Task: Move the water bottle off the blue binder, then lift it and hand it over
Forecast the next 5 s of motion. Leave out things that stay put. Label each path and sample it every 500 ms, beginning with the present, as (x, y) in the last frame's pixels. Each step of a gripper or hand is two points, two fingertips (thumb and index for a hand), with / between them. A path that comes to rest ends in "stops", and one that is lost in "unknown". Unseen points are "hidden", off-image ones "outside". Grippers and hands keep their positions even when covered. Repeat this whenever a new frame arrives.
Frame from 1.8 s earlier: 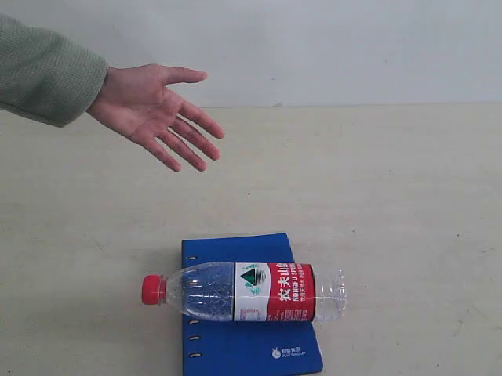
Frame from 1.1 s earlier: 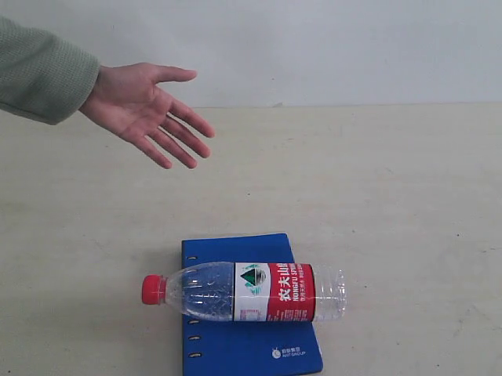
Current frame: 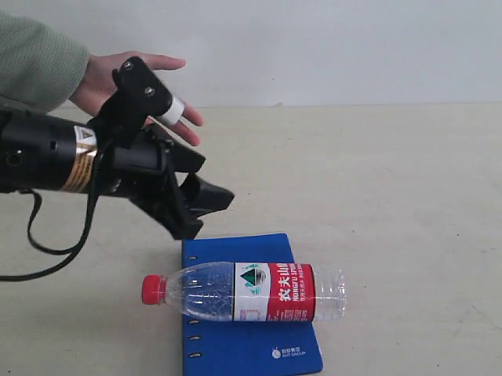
clear water bottle with red cap: (246, 292) (246, 292) (246, 292) (246, 292) (210, 263) (175, 233) (115, 194) (84, 168) (69, 176) (61, 160) (53, 166)
human hand: (185, 63)/(202, 123) (174, 48)/(192, 110) (163, 33)/(183, 97) (152, 19)/(173, 85) (151, 21)/(172, 85) (150, 23)/(172, 86) (149, 25)/(171, 86) (144, 21)/(167, 83) (143, 18)/(166, 80) (143, 18)/(166, 81) (139, 13)/(163, 75)
robot's left gripper: (206, 162)/(232, 197) (144, 66)/(176, 90) (239, 232)/(239, 274) (182, 243)/(168, 302) (169, 239)/(160, 294) (155, 259)/(148, 287) (43, 151)/(35, 181) outside outside outside outside

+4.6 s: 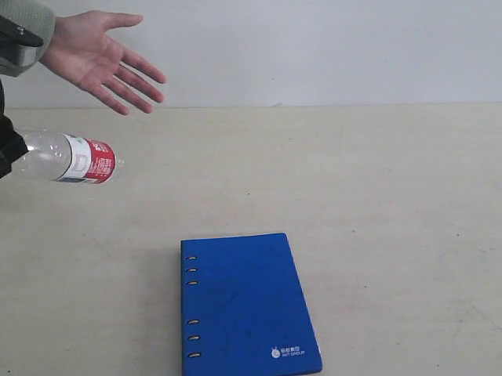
clear water bottle with red cap: (60, 157) (52, 168) (44, 180) (32, 195) (3, 224) (4, 226) (12, 222) (20, 144) hidden (68, 98) (66, 143)
human hand: (143, 18)/(166, 81) (137, 12)/(162, 73) (132, 5)/(158, 66) (132, 0)/(158, 60) (150, 0)/(169, 60) (144, 0)/(164, 45) (116, 0)/(141, 8) outside outside outside outside
robot's left gripper: outside outside outside/(1, 189) outside outside outside outside outside outside (96, 87)/(48, 99) (88, 125)/(42, 137)

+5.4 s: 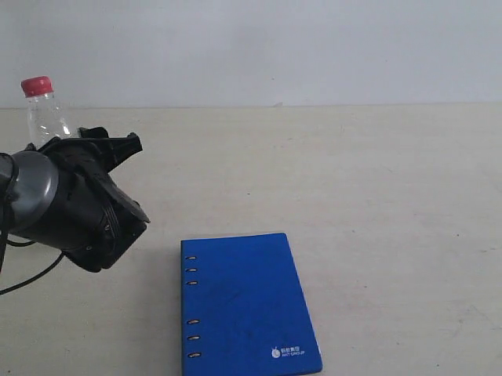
clear water bottle with red cap: (64, 160) (77, 161) (89, 162) stops
human hand: outside outside outside outside outside (132, 0)/(154, 0) (118, 0)/(139, 0) outside outside outside (82, 0)/(104, 0)
robot's left gripper: (84, 134)/(39, 148) (89, 129)/(40, 149) (117, 126)/(62, 151) (120, 118)/(60, 158) (119, 110)/(51, 153) (86, 44)/(11, 94) outside outside outside (131, 40)/(219, 49) (156, 229)/(197, 254)

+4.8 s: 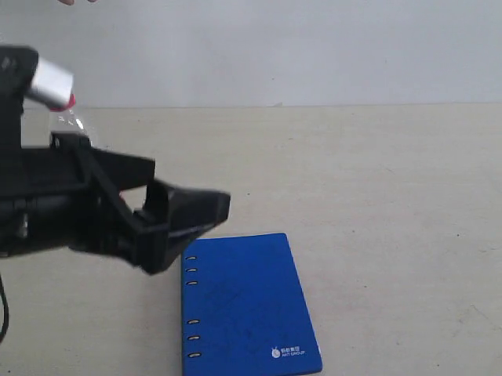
human hand: (82, 0)/(104, 0) (82, 0)/(104, 0) (82, 0)/(104, 0) (86, 0)/(107, 0) (93, 0)/(113, 0) (93, 0)/(113, 0) (98, 0)/(117, 2) (122, 0)/(141, 23) (160, 0)/(182, 54) (176, 0)/(197, 58) (174, 12)/(192, 71)
robot's left gripper: (156, 167)/(224, 198) (158, 249)/(162, 251) (142, 293)/(145, 295) (164, 302)/(167, 304) (148, 311)/(151, 313) (176, 296)/(179, 297) (202, 236)/(204, 237) (162, 214)/(165, 215) (155, 150)/(158, 152) (71, 265)/(75, 268) (5, 262)/(8, 265)
robot's right gripper: outside outside outside outside outside (360, 226)/(360, 226) (350, 225)/(350, 225) (355, 207)/(355, 207) (364, 217)/(364, 217) (362, 214)/(362, 214) (370, 230)/(370, 230)

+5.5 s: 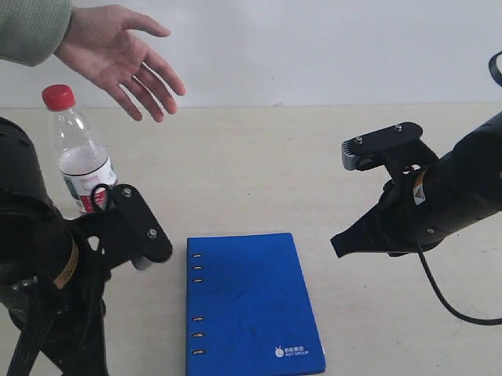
blue binder: (250, 306) (250, 306) (250, 306) (250, 306) (249, 306) (245, 306) (236, 310) (231, 307) (253, 300) (256, 303) (267, 297)
human hand: (169, 33)/(184, 93) (184, 44)/(201, 105) (186, 63)/(199, 122) (192, 64)/(207, 123) (185, 37)/(203, 98) (173, 16)/(194, 79) (185, 32)/(203, 94) (181, 35)/(198, 95) (181, 36)/(199, 97) (180, 36)/(198, 97) (184, 38)/(201, 100)
robot's left gripper: (82, 320)/(84, 324) (75, 300)/(77, 303) (112, 300)/(116, 301) (146, 284)/(149, 284) (179, 301)/(182, 302) (178, 303)/(180, 304) (167, 309)/(170, 310) (157, 318)/(159, 319) (185, 287)/(188, 288) (182, 288)/(185, 289) (88, 284)/(91, 284)
robot's right gripper: (376, 240)/(376, 240) (373, 237)/(373, 237) (366, 228)/(366, 228) (360, 256)/(360, 256) (299, 289)/(318, 283) (259, 273)/(291, 265) (250, 295)/(279, 290) (232, 285)/(263, 281) (200, 302)/(231, 300) (219, 314)/(248, 315) (264, 317)/(267, 317)

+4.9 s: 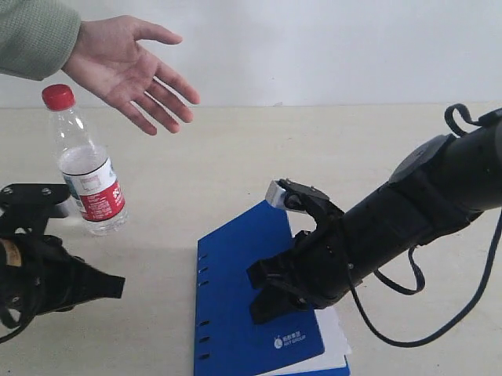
blue binder: (264, 301) (273, 288) (272, 283) (267, 283) (255, 284) (253, 269) (252, 265) (250, 249) (241, 223) (253, 189) (237, 158)
human hand: (182, 40)/(198, 101) (185, 35)/(202, 97) (176, 36)/(193, 95) (185, 47)/(200, 107) (188, 61)/(202, 119) (190, 57)/(205, 116) (187, 60)/(203, 118) (189, 67)/(204, 123) (186, 58)/(202, 114) (180, 52)/(195, 107) (176, 48)/(190, 97)
robot's left gripper: (94, 285)/(97, 285) (140, 239)/(143, 240) (168, 248)/(200, 246) (165, 310)/(179, 310) (194, 299)/(215, 299) (194, 295)/(214, 295) (193, 296)/(214, 296) (160, 269)/(191, 261) (180, 257)/(205, 239) (210, 213)/(233, 200) (193, 215)/(218, 209)
robot's right gripper: (264, 320)/(267, 319) (267, 251)/(268, 250) (268, 201)/(268, 201) (314, 246)/(339, 240) (279, 279)/(305, 270) (252, 251)/(277, 248) (253, 269)/(265, 266) (248, 246)/(248, 245) (240, 215)/(241, 215) (245, 185)/(246, 185) (242, 167)/(242, 167)

